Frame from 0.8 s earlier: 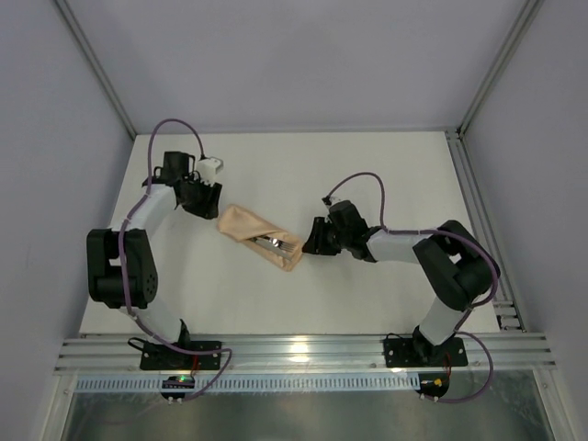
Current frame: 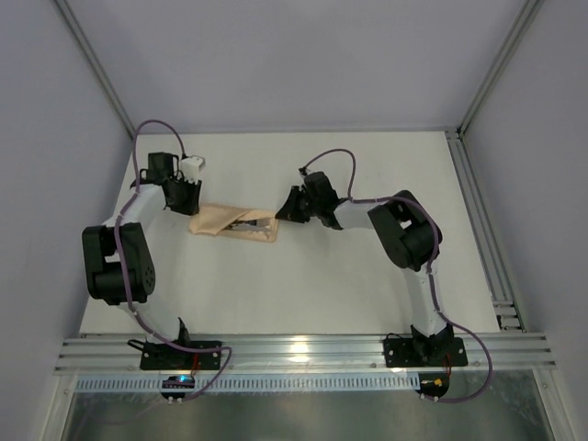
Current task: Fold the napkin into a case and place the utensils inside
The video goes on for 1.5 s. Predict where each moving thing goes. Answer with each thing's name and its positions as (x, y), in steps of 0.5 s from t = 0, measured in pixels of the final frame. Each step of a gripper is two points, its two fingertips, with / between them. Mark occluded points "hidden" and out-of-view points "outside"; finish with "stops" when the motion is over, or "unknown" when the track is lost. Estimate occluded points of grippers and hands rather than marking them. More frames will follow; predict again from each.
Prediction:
folded peach napkin: (233, 222) (222, 217) stops
silver fork: (243, 222) (230, 216) stops
silver knife: (240, 227) (229, 221) stops
robot's left gripper: (194, 210)/(198, 211) (183, 217)/(186, 217) (185, 215)/(189, 216) (142, 185)/(174, 190)
robot's right gripper: (276, 218)/(278, 218) (262, 205)/(264, 206) (269, 200)/(275, 201) (335, 174)/(362, 178)

